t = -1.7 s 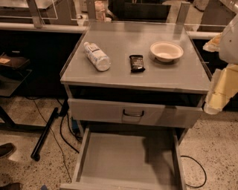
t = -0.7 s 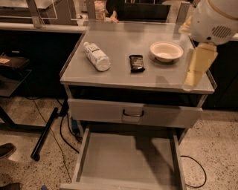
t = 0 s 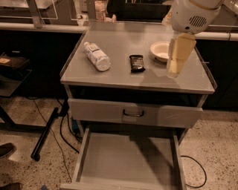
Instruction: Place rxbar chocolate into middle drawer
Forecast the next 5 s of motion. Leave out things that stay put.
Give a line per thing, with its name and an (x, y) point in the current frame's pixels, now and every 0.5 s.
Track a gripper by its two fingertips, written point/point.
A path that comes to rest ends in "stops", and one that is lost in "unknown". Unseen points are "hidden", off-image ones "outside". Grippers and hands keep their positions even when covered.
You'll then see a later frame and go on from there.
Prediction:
robot gripper with yellow fingers: (172, 76)/(163, 23) (171, 76)/(166, 23) (171, 78)/(171, 28) (172, 79)/(172, 28) (164, 77)/(164, 29) (156, 76)/(155, 31) (151, 72)/(149, 30) (145, 68)/(142, 29) (143, 68)/(141, 30) (143, 69)/(141, 33) (143, 71)/(141, 35)

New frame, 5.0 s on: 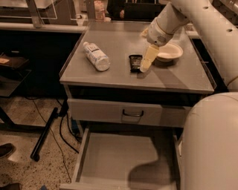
black RXBAR chocolate bar: (137, 63) (137, 63) (137, 63) (137, 63) (136, 63) (136, 61) (136, 59) (137, 57) (137, 55) (137, 56) (136, 57)
robot gripper with yellow fingers: (143, 71)/(141, 35) (143, 71)/(142, 37) (142, 71)/(142, 38) (140, 71)/(140, 42) (137, 71)/(136, 48) (137, 67)/(135, 49) (136, 64)/(134, 50) (136, 61)/(134, 51) (136, 56)/(135, 52) stops

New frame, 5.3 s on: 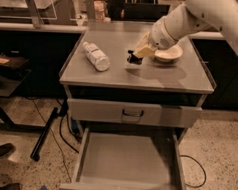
black RXBAR chocolate bar: (135, 58) (135, 61) (133, 64) (133, 69) (133, 84) (135, 95) (136, 99) (137, 113) (138, 121) (140, 125) (140, 130)
robot gripper with yellow fingers: (135, 55)/(134, 52) (134, 59)/(134, 56) (132, 61)/(132, 59) (133, 66)/(132, 63) (132, 81)/(132, 78) (133, 92)/(134, 89) (134, 96)/(135, 92) (136, 110)/(137, 106) (138, 118)/(139, 114) (141, 122)/(141, 119) (141, 127)/(142, 123)

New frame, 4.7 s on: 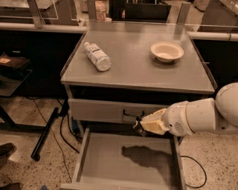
black RXBAR chocolate bar: (141, 127) (140, 131) (140, 135) (137, 140) (134, 143) (131, 147) (127, 158) (128, 158) (130, 160) (131, 161) (127, 163)
robot gripper with yellow fingers: (141, 124)/(142, 121) (141, 128)/(141, 125) (140, 132)/(141, 129) (138, 136)/(138, 134) (134, 139)/(135, 136) (131, 144)/(132, 141) (127, 155)/(128, 153) (128, 156)/(128, 153) (131, 158)/(132, 155) (132, 159)/(133, 157) (128, 160)/(129, 158)

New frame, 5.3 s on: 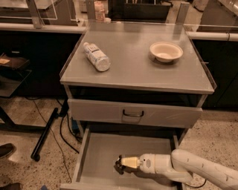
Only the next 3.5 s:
black RXBAR chocolate bar: (121, 164) (117, 165) (116, 166) (119, 166) (121, 167) (122, 168) stops
robot gripper with yellow fingers: (122, 162)/(122, 160) (118, 163)/(119, 161) (117, 164)/(118, 161) (120, 164)/(121, 162) (123, 164)/(123, 161) (125, 164)/(125, 161) (125, 164)/(125, 161) (120, 164)/(123, 162)

